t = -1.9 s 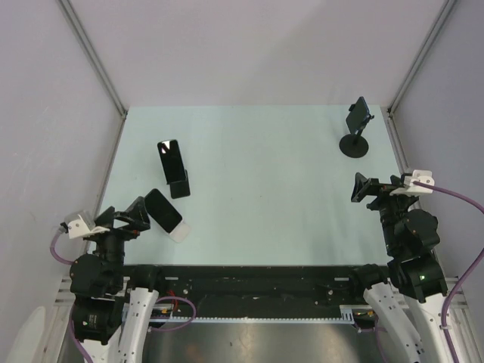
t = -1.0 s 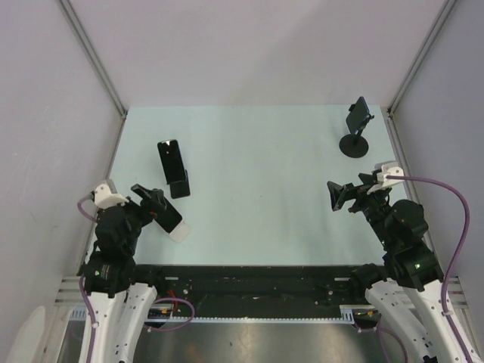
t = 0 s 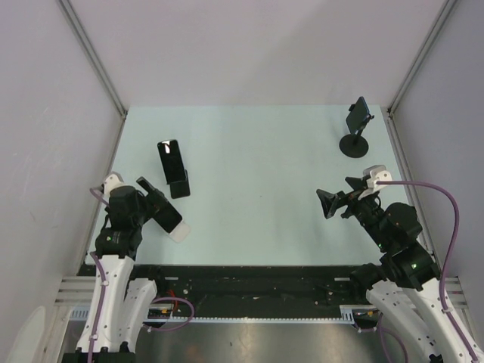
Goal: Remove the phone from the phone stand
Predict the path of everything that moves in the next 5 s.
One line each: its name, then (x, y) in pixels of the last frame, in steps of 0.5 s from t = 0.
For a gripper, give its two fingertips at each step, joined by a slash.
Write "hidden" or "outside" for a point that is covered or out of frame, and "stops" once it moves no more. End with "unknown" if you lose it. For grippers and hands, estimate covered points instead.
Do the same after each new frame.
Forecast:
black phone: (163, 210) (163, 210) (167, 207) (168, 203) (182, 201) (221, 203) (228, 201) (228, 201) (235, 199) (288, 187) (338, 182)
robot's left gripper: (140, 211)/(161, 194) (140, 204)/(162, 193) (148, 198)/(164, 191) (159, 194)/(159, 194) (172, 191)/(172, 191) (211, 190)/(211, 190) (218, 189)/(218, 189) (219, 189)/(219, 189) (217, 189)/(221, 188) (197, 184)/(215, 186) (177, 192)/(199, 195)
robot's right gripper: (317, 189)/(345, 177) (316, 190)/(343, 178) (316, 192)/(343, 178) (312, 195)/(338, 179) (285, 208)/(301, 188) (244, 214)/(258, 197) (228, 210)/(248, 196) (219, 210)/(240, 196) (222, 209)/(239, 197) (272, 196)/(291, 187) (331, 188)/(351, 188)

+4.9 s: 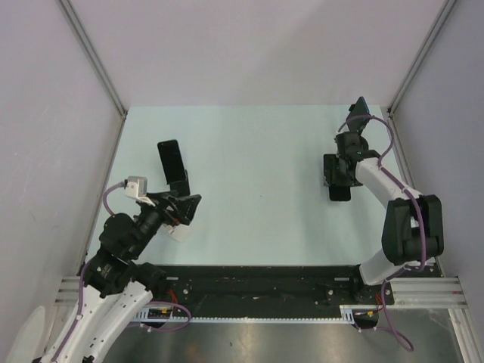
black phone: (338, 181) (339, 188) (340, 192) stops
white phone stand: (172, 225) (172, 225) (172, 225) (172, 225) (172, 225) (172, 225) (172, 225) (176, 225) (196, 221) (213, 215) (221, 212)
robot's left gripper: (178, 191)/(200, 194) (175, 195)/(197, 197) (174, 196)/(197, 198) (164, 205)/(188, 200) (147, 214)/(173, 203) (147, 220)/(169, 203) (152, 221)/(172, 203) (159, 218)/(173, 206) (183, 210)/(198, 201) (207, 199)/(223, 194) (209, 198)/(225, 193)
robot's right gripper: (328, 185)/(348, 184) (332, 195)/(351, 195) (327, 194)/(351, 192) (317, 181)/(343, 176) (280, 187)/(305, 178) (262, 204)/(284, 191) (260, 208)/(281, 193) (254, 215)/(273, 199) (227, 228)/(243, 212) (221, 220)/(234, 209) (226, 212)/(233, 208)

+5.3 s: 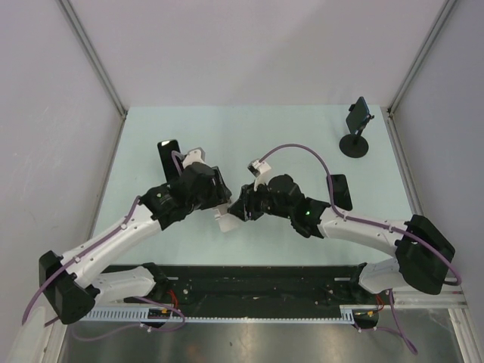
white phone stand: (224, 212) (229, 210) (234, 204) (238, 201) (243, 200) (248, 200) (251, 193) (248, 176) (241, 150) (243, 140) (246, 145)
robot's left gripper: (213, 197)/(230, 193) (217, 197)/(234, 193) (221, 189)/(238, 185) (225, 187)/(242, 183) (230, 186)/(247, 183) (236, 187)/(252, 183) (239, 183)/(255, 180) (198, 160)/(222, 154) (174, 180)/(199, 179) (166, 185)/(192, 182) (167, 186)/(193, 183)
robot's right gripper: (228, 209)/(235, 205) (238, 207)/(245, 204) (241, 201)/(248, 200) (243, 198)/(249, 198) (248, 196)/(253, 197) (251, 197)/(255, 197) (259, 194)/(259, 194) (257, 177)/(257, 177) (248, 143)/(248, 143) (250, 144)/(250, 144) (256, 148)/(257, 149)

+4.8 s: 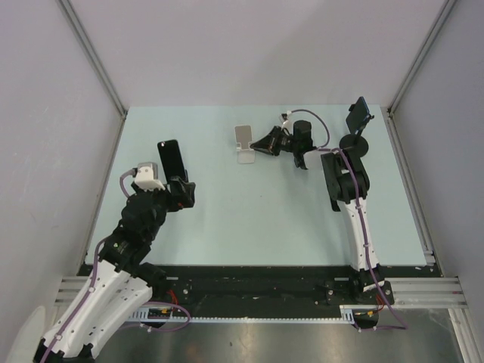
black phone: (172, 161) (172, 161) (172, 161) (172, 161) (172, 161) (172, 160) (171, 158) (185, 156) (216, 166) (222, 167) (235, 179)
robot's left gripper: (167, 186)/(193, 183) (168, 186)/(193, 183) (164, 185)/(190, 180) (154, 171)/(179, 161) (155, 160)/(179, 152) (161, 161)/(181, 156) (161, 159)/(180, 154) (171, 154)/(189, 148) (211, 163)/(228, 158) (216, 165)/(233, 160) (205, 162)/(226, 159)
robot's right gripper: (253, 147)/(253, 147) (260, 147)/(264, 152) (263, 149)/(272, 156) (268, 148)/(287, 151) (260, 170)/(285, 164) (260, 171)/(285, 163) (258, 171)/(283, 163) (237, 176)/(258, 163) (222, 186)/(238, 173) (227, 182)/(227, 182) (242, 195)/(243, 194)

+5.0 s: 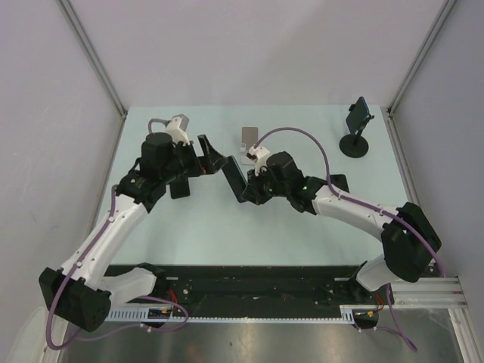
black phone: (235, 179) (290, 186) (305, 190) (312, 193) (314, 195) (315, 195) (315, 195) (317, 195) stops
robot's left gripper: (204, 162)/(226, 159) (181, 166)/(207, 166) (158, 175)/(186, 172) (157, 175)/(185, 173) (158, 176)/(185, 173) (158, 176)/(186, 173) (158, 176)/(186, 174) (158, 176)/(185, 174) (158, 176)/(185, 174) (159, 178)/(186, 174) (157, 176)/(182, 170)
robot's right gripper: (243, 195)/(244, 195) (294, 204)/(295, 204) (312, 207)/(313, 207) (313, 207)/(318, 207) (315, 206)/(328, 207) (293, 199)/(315, 196) (275, 202)/(297, 199) (282, 199)/(304, 197) (286, 196)/(309, 194) (278, 187)/(301, 183) (274, 171)/(297, 163)

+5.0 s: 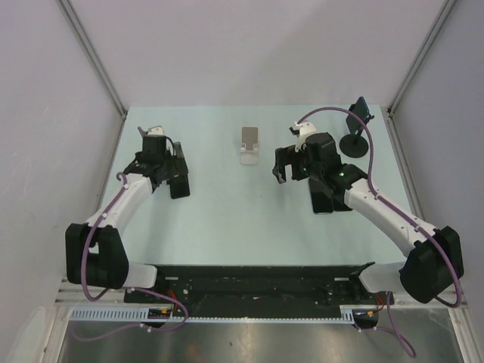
black folding phone stand: (178, 178) (180, 177) (194, 162) (224, 144) (229, 141) (230, 145) stops
robot's left gripper: (157, 174)/(182, 168) (164, 172)/(184, 167) (180, 157)/(197, 154) (212, 137)/(229, 136) (219, 135)/(235, 136) (220, 137)/(237, 138) (221, 138)/(237, 137) (220, 138)/(241, 137) (201, 135)/(226, 132) (170, 172)/(197, 172) (163, 173)/(191, 172)
robot's right gripper: (274, 171)/(298, 163) (282, 171)/(306, 163) (287, 167)/(312, 159) (292, 171)/(317, 164) (298, 169)/(323, 163) (299, 168)/(325, 162) (298, 166)/(323, 161) (302, 164)/(327, 159) (322, 148)/(349, 147) (357, 124)/(385, 131) (354, 118)/(378, 119)

